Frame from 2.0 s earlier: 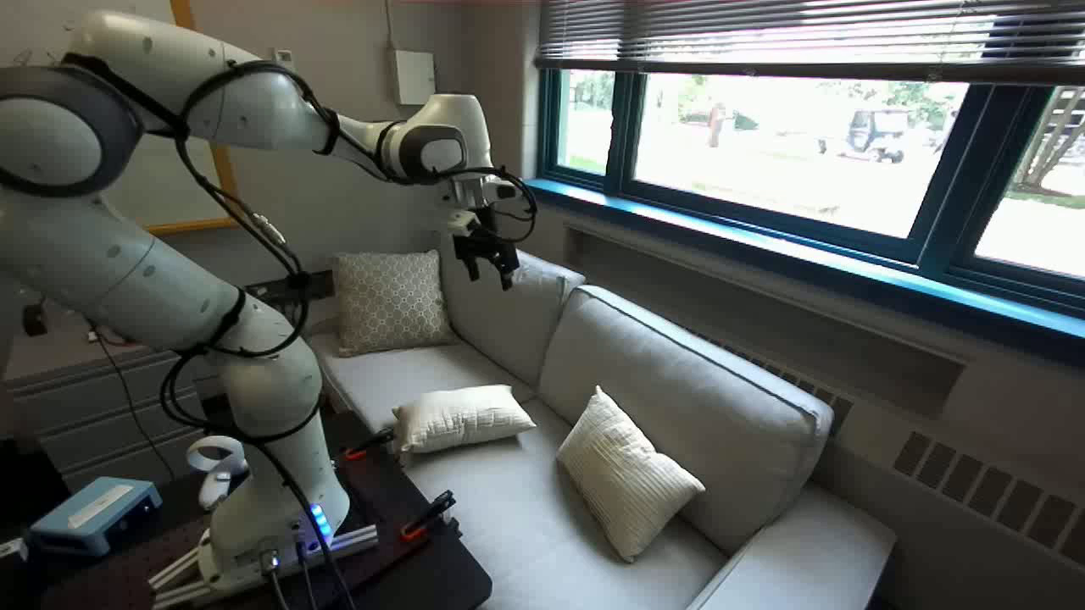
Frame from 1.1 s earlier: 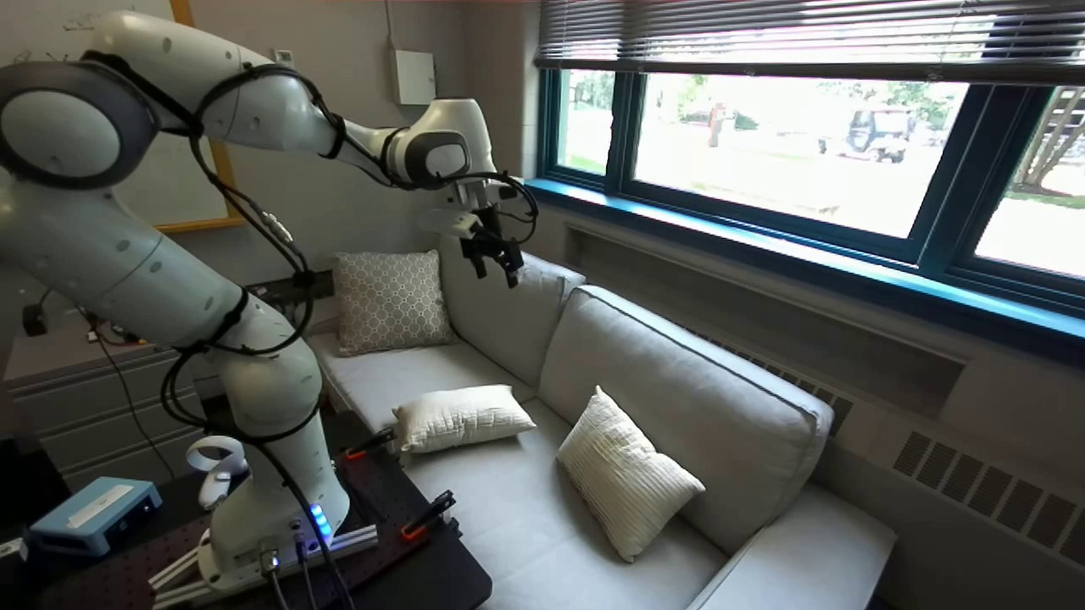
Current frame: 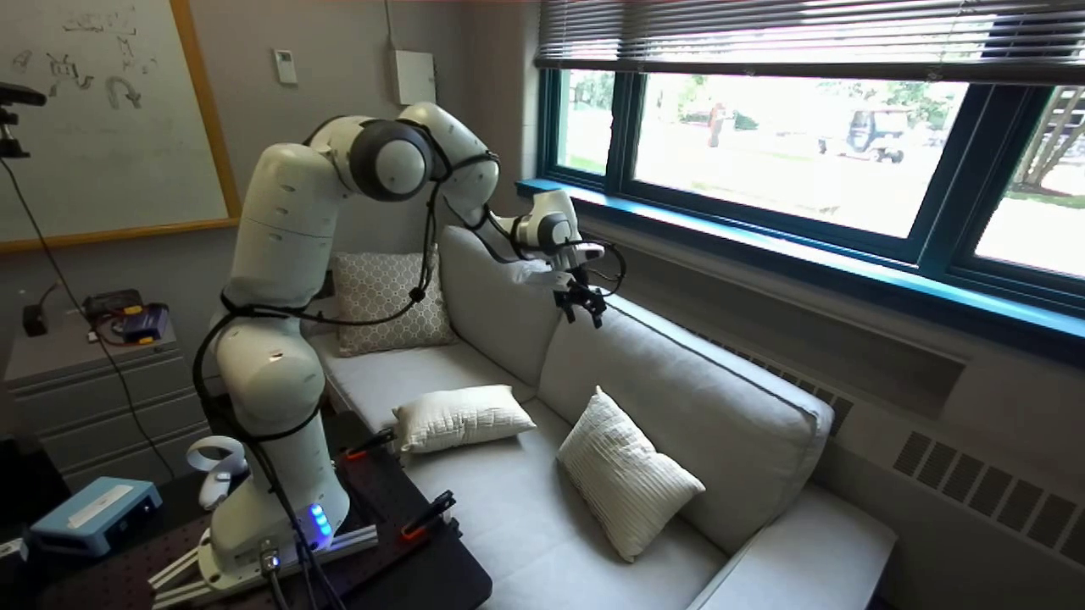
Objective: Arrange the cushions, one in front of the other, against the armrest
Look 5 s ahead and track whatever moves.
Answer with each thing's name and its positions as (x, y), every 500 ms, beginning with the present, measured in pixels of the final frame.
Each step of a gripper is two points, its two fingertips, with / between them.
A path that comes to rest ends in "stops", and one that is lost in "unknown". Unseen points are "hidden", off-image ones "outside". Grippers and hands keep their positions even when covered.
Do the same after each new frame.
gripper: (600, 326)/(575, 322) (616, 345)/(591, 344) (622, 347)/(598, 346) (619, 387)/(596, 381) (616, 411)/(589, 405) (629, 417)/(599, 417) (628, 415)/(599, 417) (630, 415)/(601, 418) (621, 411)/(594, 418) (615, 415)/(589, 423) (607, 425)/(592, 429)

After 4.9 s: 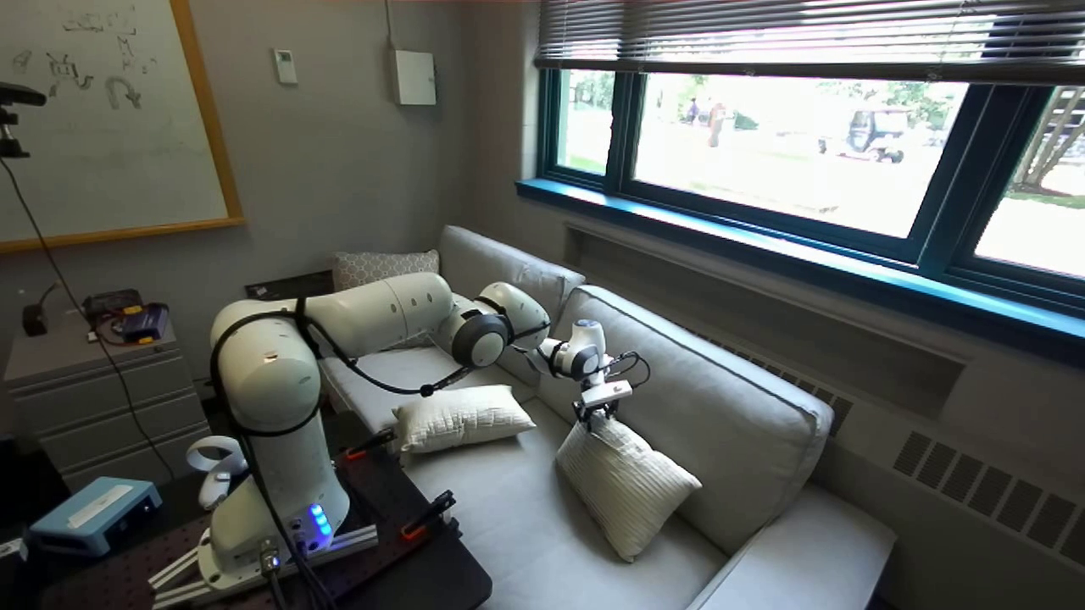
cream ribbed cushion: (622, 480) (622, 480) (625, 470) (617, 451) (608, 440) (589, 474) (603, 486) (616, 498) (631, 519) (642, 533) (648, 538)
gripper: (608, 424)/(591, 429) (603, 425)/(600, 426) (618, 409)/(615, 409) (625, 390)/(623, 389) (622, 384)/(620, 383) (592, 428)/(591, 427) (600, 441)/(598, 440) (633, 430)/(632, 430) (658, 466)/(655, 465) (676, 477)/(674, 477) (684, 482)/(681, 482)

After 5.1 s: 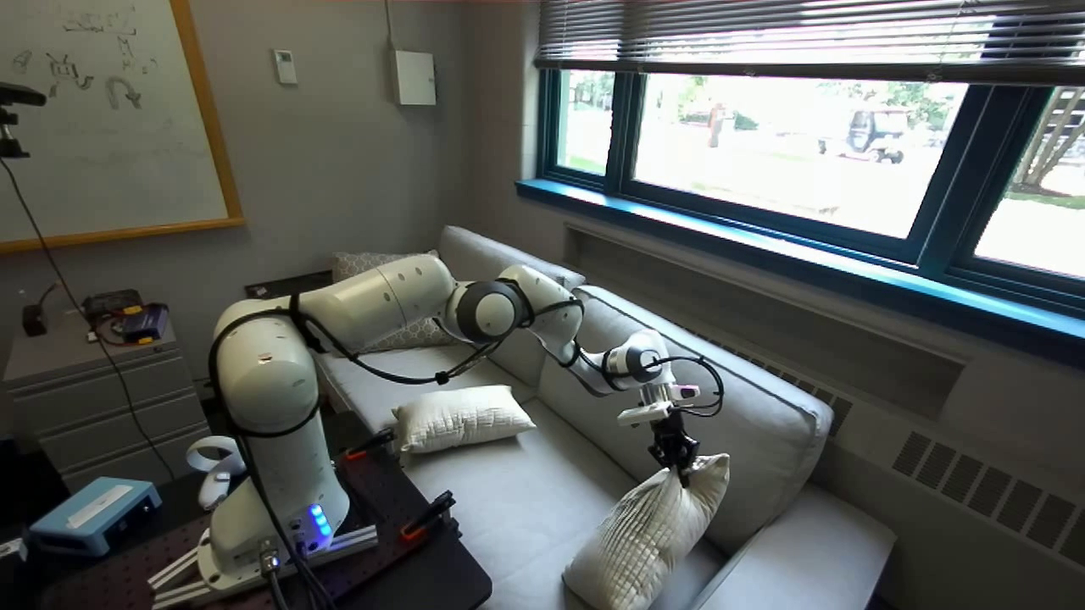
cream ribbed cushion: (649, 539) (664, 544) (665, 542) (665, 544) (673, 551) stops
gripper: (688, 485)/(685, 485) (712, 495)/(710, 496) (709, 485)/(707, 485) (703, 492)/(697, 493) (715, 491)/(691, 494) (723, 476)/(692, 474) (679, 434)/(652, 426) (610, 382)/(588, 371) (584, 368)/(563, 355) (582, 373)/(562, 359) (568, 408)/(552, 388)

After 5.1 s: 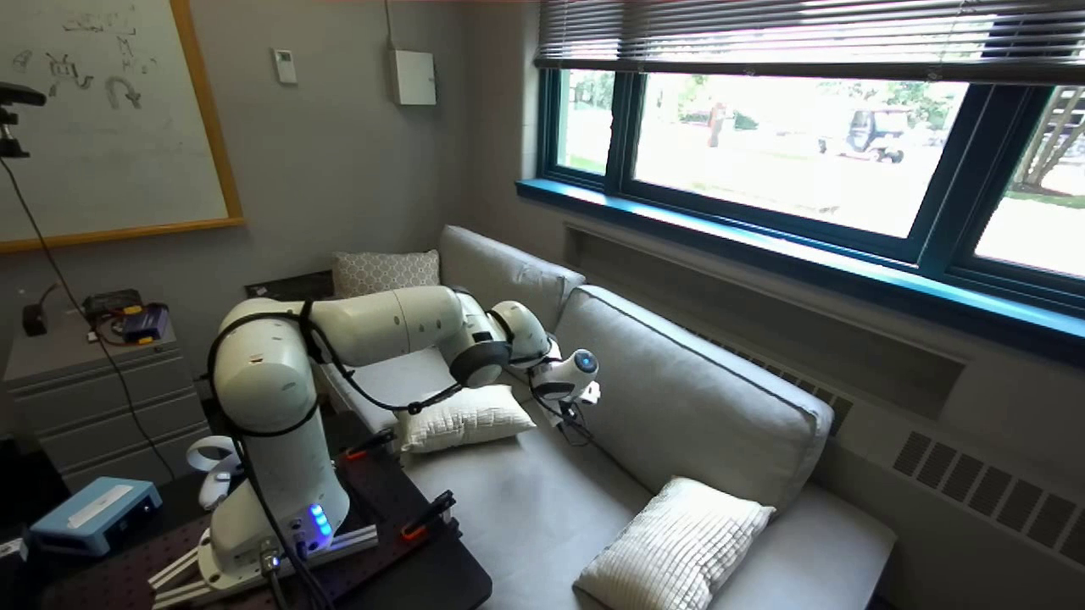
cream ribbed cushion: (461, 419) (461, 418) (458, 417) (455, 417) (453, 417) (452, 410) (464, 401) (489, 404) (512, 429) (519, 444) (517, 442)
gripper: (561, 420)/(547, 398) (524, 432)/(515, 407) (490, 427)/(486, 401) (480, 433)/(477, 408) (476, 419)/(474, 408) (475, 403)/(474, 402) (481, 385)/(480, 384) (520, 358)/(519, 357) (550, 347)/(548, 346) (544, 366)/(536, 360) (545, 374)/(530, 362)

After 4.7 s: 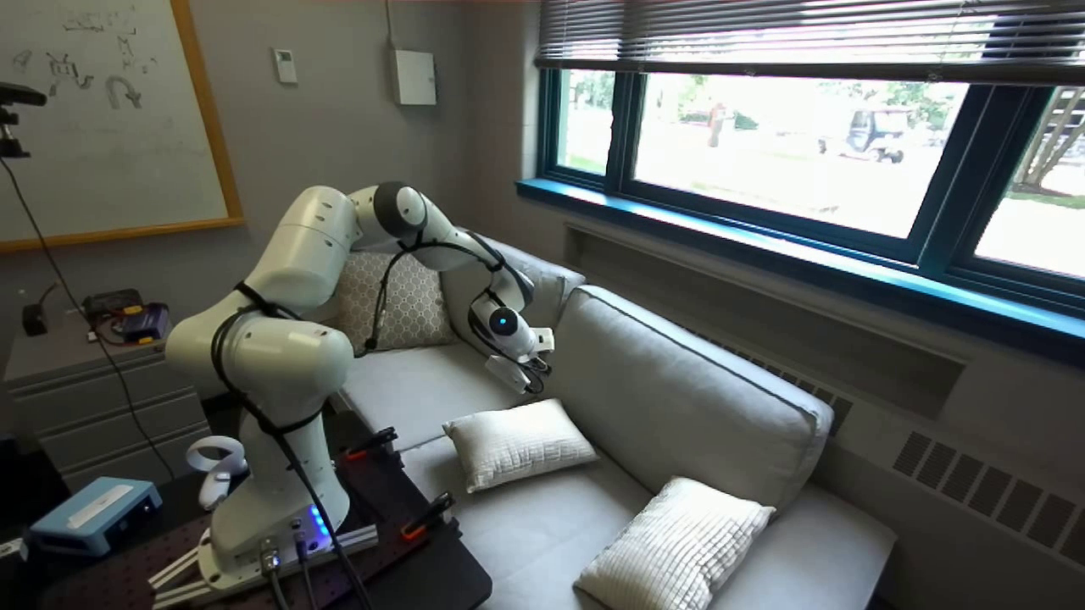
cream ribbed cushion: (517, 442) (517, 442) (517, 442) (517, 442) (517, 442) (517, 442) (517, 442) (517, 444) (520, 446) (526, 446) (543, 442)
gripper: (545, 371)/(531, 361) (549, 383)/(528, 367) (551, 388)/(533, 370) (536, 388)/(521, 371) (508, 391)/(492, 378) (491, 388)/(478, 380) (504, 399)/(492, 394) (496, 414)/(482, 409) (502, 433)/(487, 429) (512, 438)/(502, 436) (531, 418)/(530, 418)

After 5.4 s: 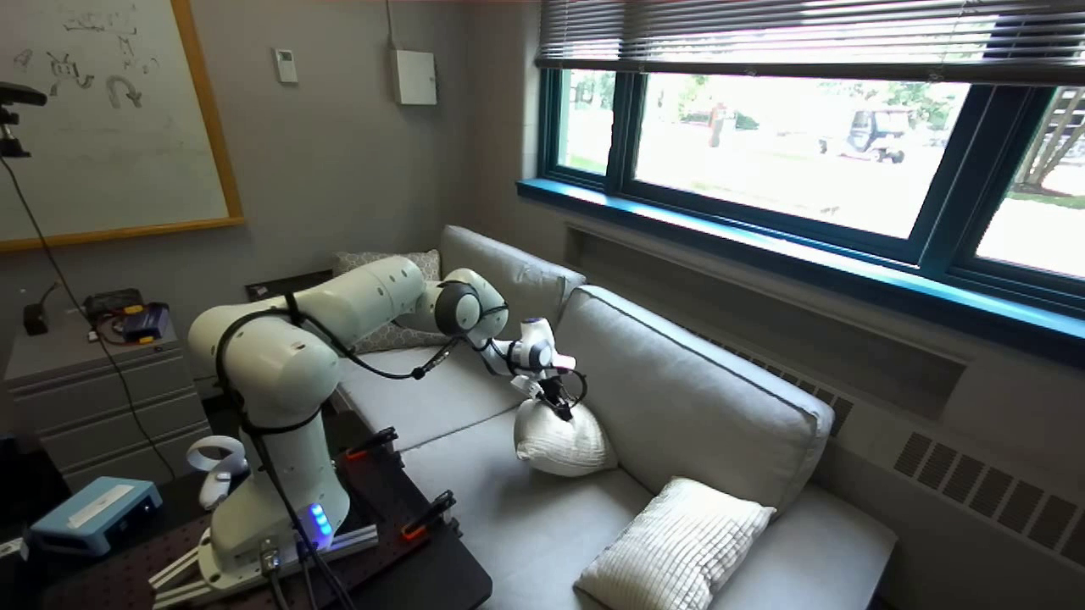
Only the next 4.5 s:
cream ribbed cushion: (563, 437) (579, 453) (593, 461) (612, 460) (618, 473) (621, 483) (614, 493) (577, 509) (572, 514) (582, 503)
gripper: (562, 420)/(561, 419) (590, 444)/(589, 442) (612, 447)/(611, 444) (647, 418)/(646, 415) (647, 447)/(647, 444) (656, 488)/(656, 485) (629, 490)/(629, 487) (557, 512)/(557, 510) (570, 506)/(571, 504) (601, 474)/(601, 473)

